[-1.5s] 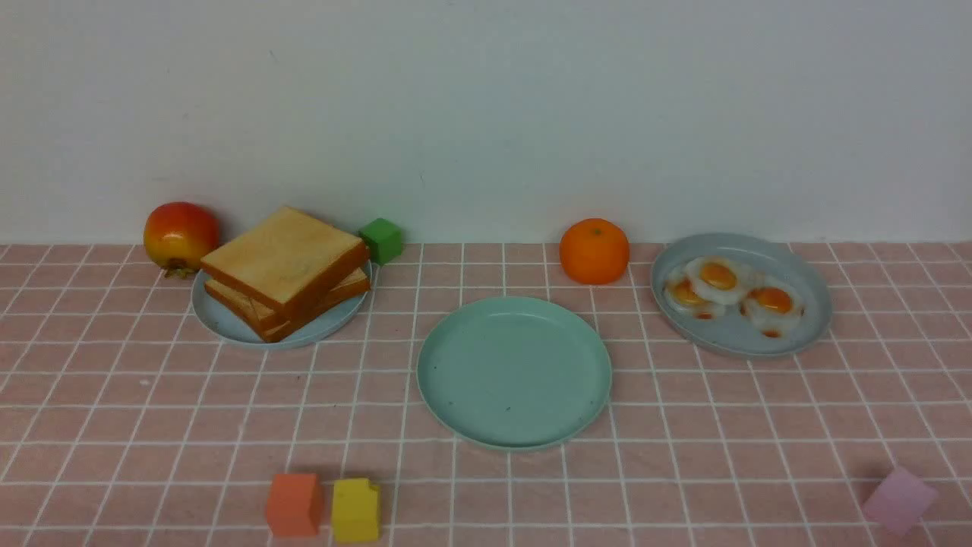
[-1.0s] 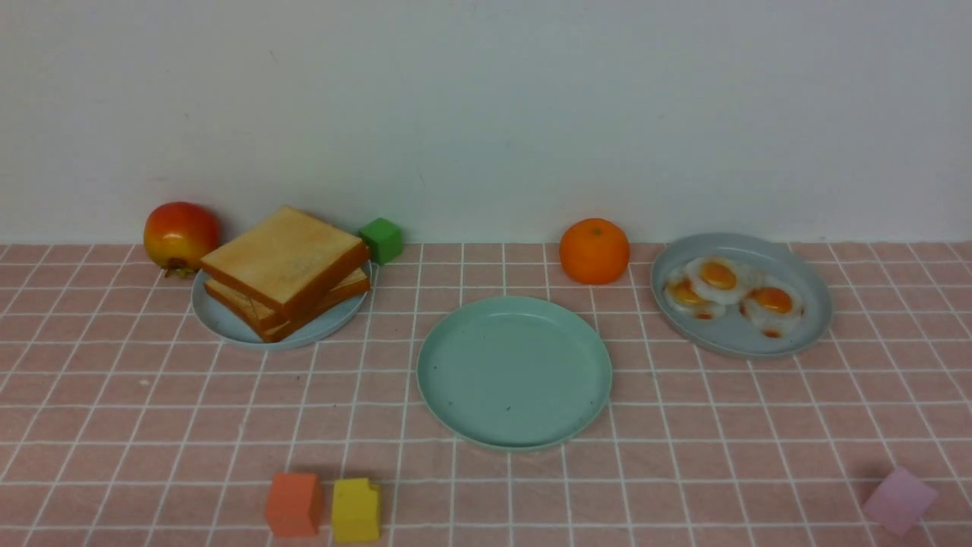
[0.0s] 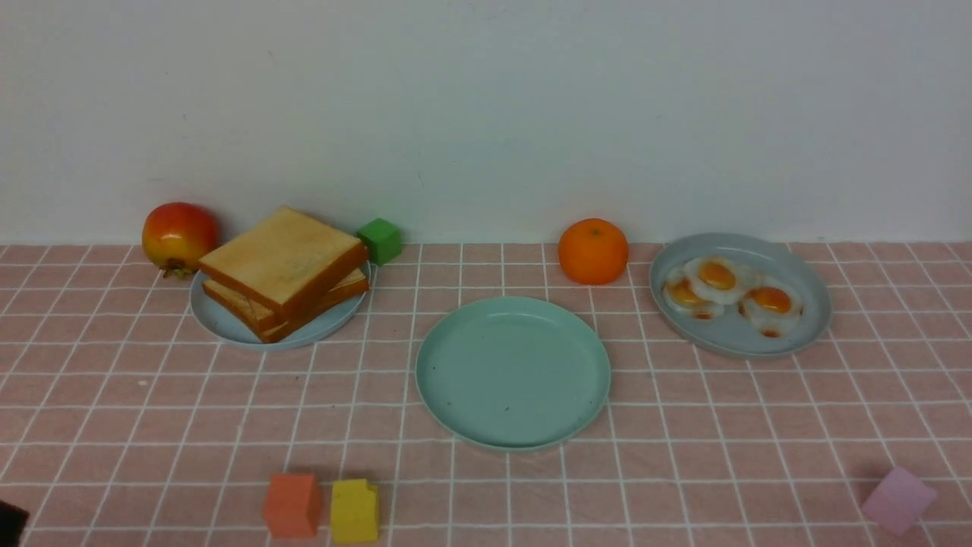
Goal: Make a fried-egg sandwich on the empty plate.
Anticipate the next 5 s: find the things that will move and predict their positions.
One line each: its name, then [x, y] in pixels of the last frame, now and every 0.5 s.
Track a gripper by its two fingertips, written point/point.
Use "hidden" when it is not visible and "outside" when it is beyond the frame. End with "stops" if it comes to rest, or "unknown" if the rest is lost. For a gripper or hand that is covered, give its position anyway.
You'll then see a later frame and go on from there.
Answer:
toast slice: [284, 260] [284, 260] [284, 260] [284, 260] [284, 260] [284, 260] [283, 261] [280, 263] [318, 282] [447, 342] [502, 368]
robot's left gripper: outside/[18, 538] [34, 447]/[36, 446] [293, 387]/[294, 387] [312, 306]/[312, 306] [257, 293]/[257, 293] [310, 259]/[312, 260] [290, 261]/[332, 273] [294, 273]/[316, 282] [312, 236]/[315, 237] [517, 334]/[520, 336] [546, 377]/[549, 379]

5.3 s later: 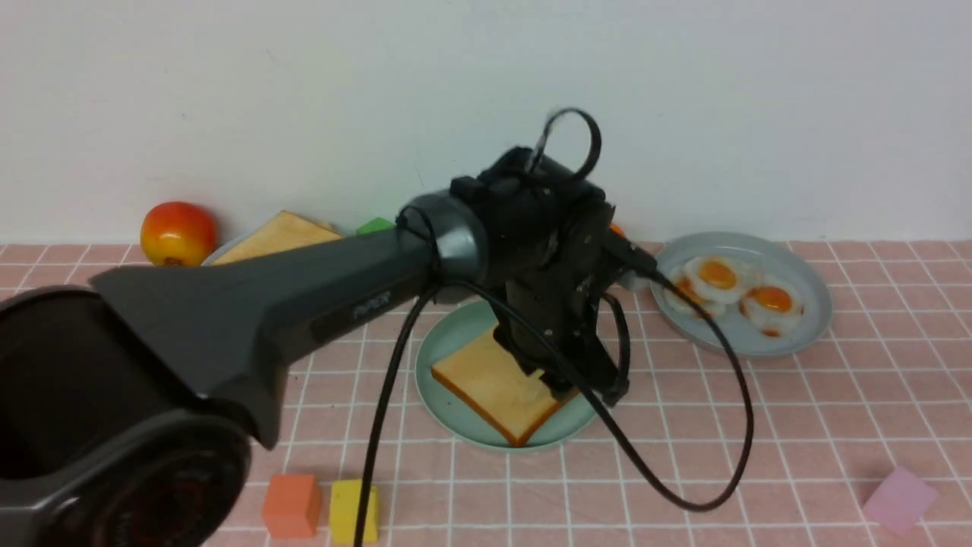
fried egg: [718, 280] [718, 280] [718, 280] [718, 280] [718, 280] [718, 280] [718, 280] [715, 280] [706, 281] [701, 279] [697, 279]
robot's left gripper: [545, 371]/[570, 394] [505, 137]/[513, 141] [263, 428]/[263, 428] [236, 388]/[236, 388] [247, 378]/[247, 378] [247, 382]/[247, 382] [247, 385]/[247, 385] [239, 378]/[239, 378] [231, 371]/[231, 371] stops
robot's right gripper: outside [967, 413]/outside [773, 312]/[782, 308] [760, 254]/[787, 245] [704, 281]/[747, 253] [703, 297]/[737, 265] [737, 270]/[760, 242] [743, 289]/[755, 250] [731, 307]/[742, 272] [730, 298]/[739, 271] [731, 245]/[731, 244]

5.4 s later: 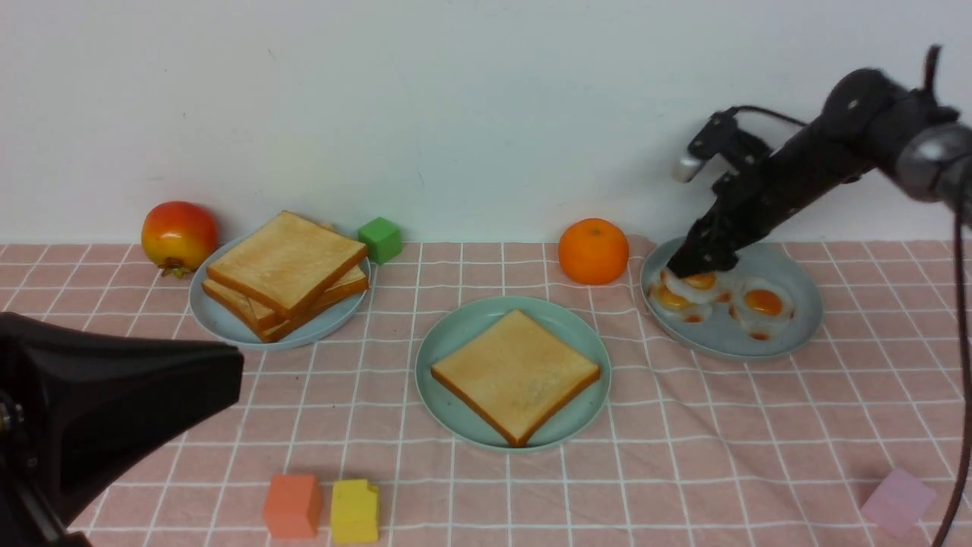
fried egg: [697, 281] [705, 278] [720, 281] [718, 278] [717, 278] [712, 275] [720, 271] stops
robot's left gripper: [231, 373]/[231, 373] [229, 371]/[230, 371] [221, 363]/[222, 364] [217, 360]/[219, 362] [202, 346]/[204, 348] [197, 365]/[199, 367] stops
robot's right gripper: [676, 268]/[696, 237] [662, 281]/[689, 242] [681, 269]/[709, 232] [741, 289]/[766, 252] [745, 304]/[754, 263] [736, 306]/[745, 265] [734, 283]/[734, 281] [734, 272]/[735, 272] [737, 262]/[740, 255] [720, 286]/[733, 266] [723, 290]/[731, 279]

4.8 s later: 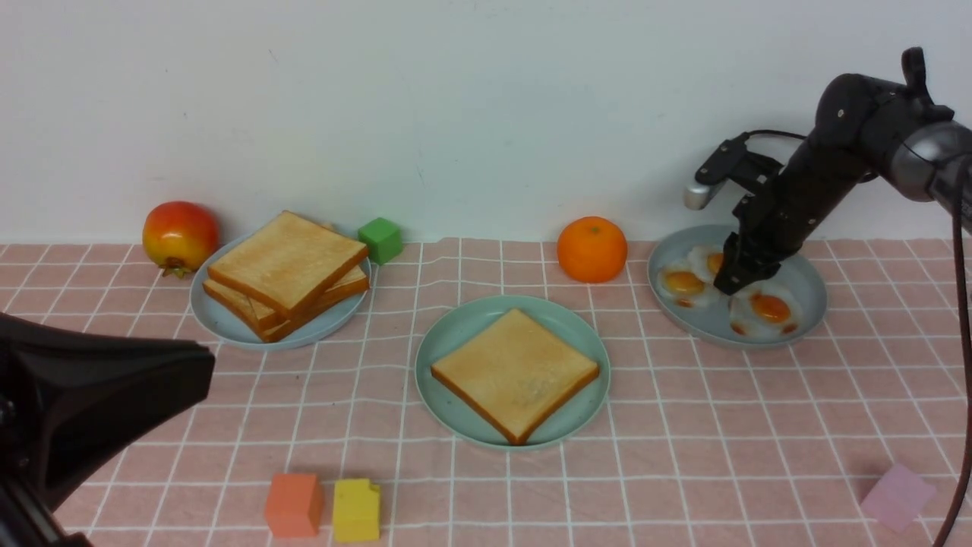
fried egg: [721, 267] [722, 267] [723, 267] [728, 267] [729, 267] [732, 265] [752, 235] [705, 239] [568, 336] [524, 373] [528, 371]
robot's left gripper: [198, 368]/[202, 372] [198, 370]/[202, 374] [197, 376]/[201, 380] [196, 376]/[201, 380] [191, 392]/[196, 397] [190, 393]/[195, 398] [190, 393]/[195, 398] [164, 403]/[170, 407] [141, 430]/[147, 434] [142, 439]/[148, 443] [149, 448]/[155, 452]
robot's right gripper: [724, 290]/[731, 279] [721, 290]/[730, 277] [718, 292]/[731, 277] [723, 290]/[736, 275] [718, 298]/[730, 285] [726, 290]/[728, 289] [741, 243]/[743, 241] [724, 209]/[726, 207] [513, 363]/[514, 360] [508, 379]/[509, 376] [500, 384]/[507, 370]

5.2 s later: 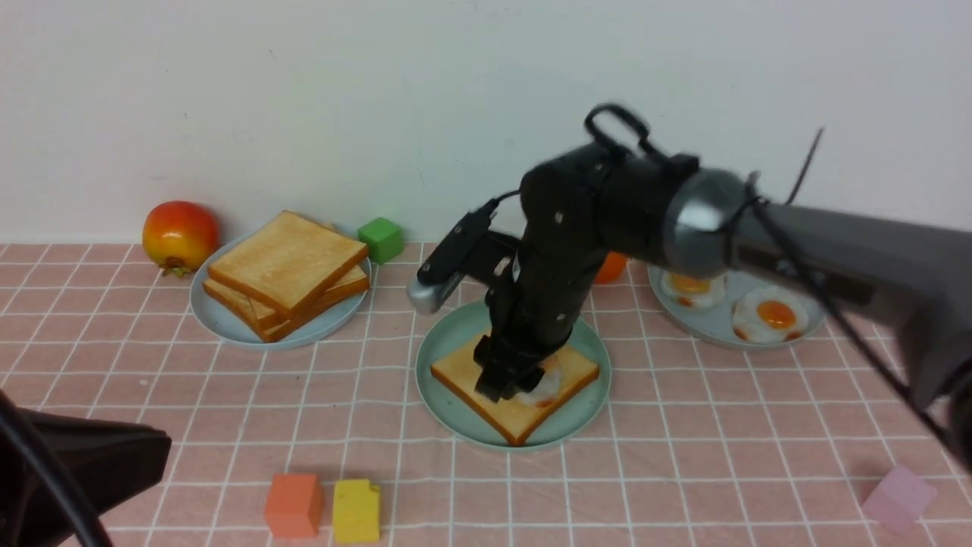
toast slice: [287, 263] [287, 263] [287, 263] [287, 263] [285, 266] [284, 266] [302, 242] [412, 284] [484, 335] [499, 354] [508, 362]
red-yellow pomegranate: [181, 237] hidden hidden [181, 237] [181, 237] [181, 237] [167, 242] [160, 246] stops
robot's left gripper: [150, 449]/[156, 453] [280, 420]/[280, 420] [314, 334]/[314, 334] [306, 244]/[334, 252] [308, 256]/[348, 272] [319, 267]/[337, 275] [333, 247]/[334, 248] [484, 280]/[484, 281] [540, 349]/[540, 350] [556, 359]/[556, 359] [556, 369]/[574, 385]
robot's right gripper: [495, 390]/[516, 355] [645, 260]/[667, 241] [928, 365]/[930, 364] outside outside outside outside outside outside stops

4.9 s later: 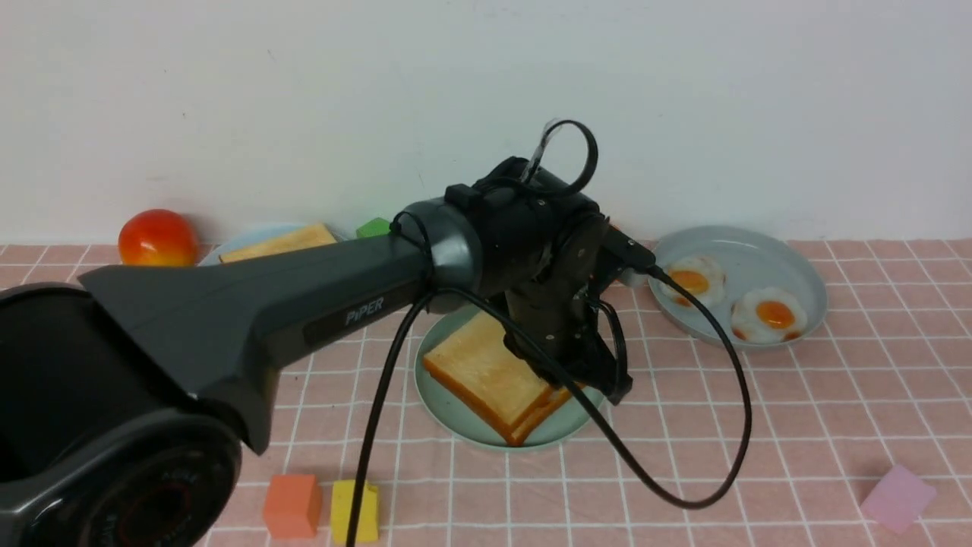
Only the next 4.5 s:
robot's left gripper: [557, 370]/[569, 380] [560, 348]/[593, 371] [472, 225]/[472, 225] [311, 349]/[311, 349] [299, 465]/[299, 465] [301, 472]/[301, 472] [301, 473]/[301, 473] [300, 472]/[302, 473] [299, 471]/[302, 474] [64, 447]/[64, 447]

